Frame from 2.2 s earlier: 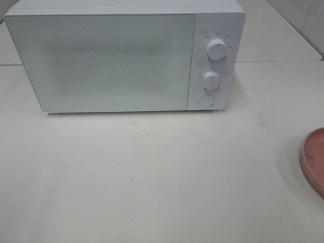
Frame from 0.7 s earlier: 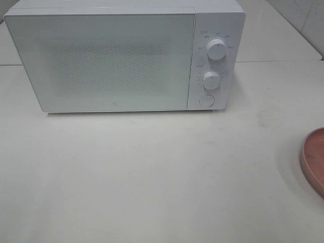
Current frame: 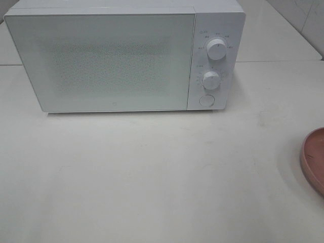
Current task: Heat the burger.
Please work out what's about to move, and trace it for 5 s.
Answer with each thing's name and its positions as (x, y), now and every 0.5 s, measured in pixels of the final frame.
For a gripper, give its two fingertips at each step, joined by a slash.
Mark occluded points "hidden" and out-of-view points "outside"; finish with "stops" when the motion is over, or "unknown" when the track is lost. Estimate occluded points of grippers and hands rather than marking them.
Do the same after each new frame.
black robot gripper: outside (305, 80)/(306, 83) (288, 85)/(289, 88) (282, 86)/(283, 89) (251, 101)/(253, 101) (229, 112)/(232, 111) (226, 115)/(229, 113) (231, 113)/(233, 111) (241, 111)/(243, 108) (245, 119)/(245, 116) (230, 117)/(230, 115)

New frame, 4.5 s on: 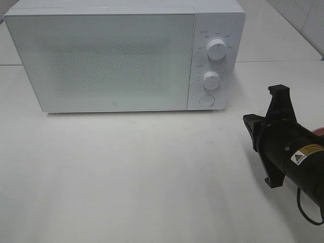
white microwave door: (105, 63) (105, 63) (105, 63) (105, 63) (105, 63) (105, 63) (104, 69) (102, 76) (77, 102) (74, 105) (71, 107)
black robot gripper: (245, 119)/(245, 116) (230, 117)/(230, 115) (216, 115)/(216, 113) (210, 107)/(210, 104) (205, 105)/(205, 103) (206, 102)/(206, 100) (206, 102)/(206, 99) (205, 101)/(205, 99) (205, 102)/(205, 100) (209, 109)/(209, 107) (213, 116)/(213, 113)

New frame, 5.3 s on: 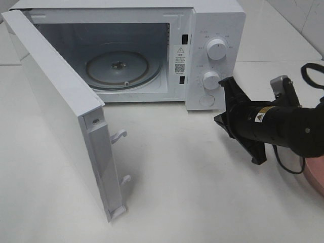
black robot gripper: (215, 120)/(215, 117) (240, 120)/(241, 118) (263, 120)/(266, 119) (269, 142)/(301, 130) (291, 176)/(320, 162) (289, 187)/(318, 172) (295, 195)/(318, 178) (313, 188)/(319, 180) (317, 187)/(321, 181) (323, 179)/(323, 175) (323, 177)/(323, 172)

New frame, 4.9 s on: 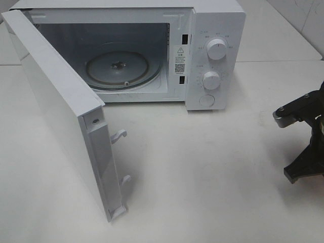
pink plate: hidden (323, 149) (322, 146) (309, 143) (285, 142) (259, 141) (237, 136) (220, 127) (212, 130) (207, 124) (205, 121)
burger: hidden hidden (323, 119) (311, 119) (283, 118) (249, 117) (223, 112) (204, 102) (195, 109) (189, 103) (188, 101)
black robot gripper: (323, 177)/(323, 172) (323, 175)/(323, 169) (322, 175)/(323, 167) (318, 170)/(319, 162) (305, 164)/(305, 156) (284, 161)/(285, 153) (267, 153)/(268, 146) (253, 143)/(255, 135) (251, 144)/(254, 137) (249, 133)/(252, 127) (248, 129)/(251, 123)

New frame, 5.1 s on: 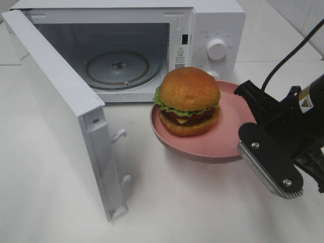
pink plate: (205, 120) (186, 107) (161, 100) (147, 93) (135, 88) (124, 81) (118, 73) (119, 67) (119, 65) (117, 64) (115, 63)
burger: (188, 101) (171, 88) (148, 81) (134, 76) (120, 72) (110, 66) (105, 56) (108, 50) (108, 49) (105, 49) (104, 49)
black robot gripper: (248, 129)/(251, 123) (226, 115)/(229, 108) (198, 105)/(201, 99) (179, 97)/(181, 92) (163, 93)/(165, 88) (150, 87)/(152, 82) (141, 79)/(143, 74) (139, 75)/(141, 70) (136, 74)/(138, 69) (131, 74)/(132, 69) (130, 83)/(131, 66)

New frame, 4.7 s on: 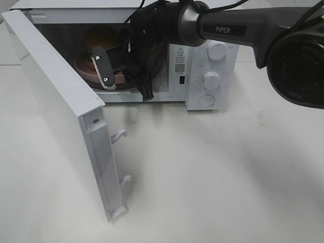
black robot gripper: (127, 74)/(129, 69) (133, 89)/(132, 64) (142, 97)/(140, 58) (152, 100)/(151, 50) (165, 97)/(167, 43) (187, 104)/(197, 49) (224, 122)/(240, 68) (261, 140)/(283, 86) outside outside outside

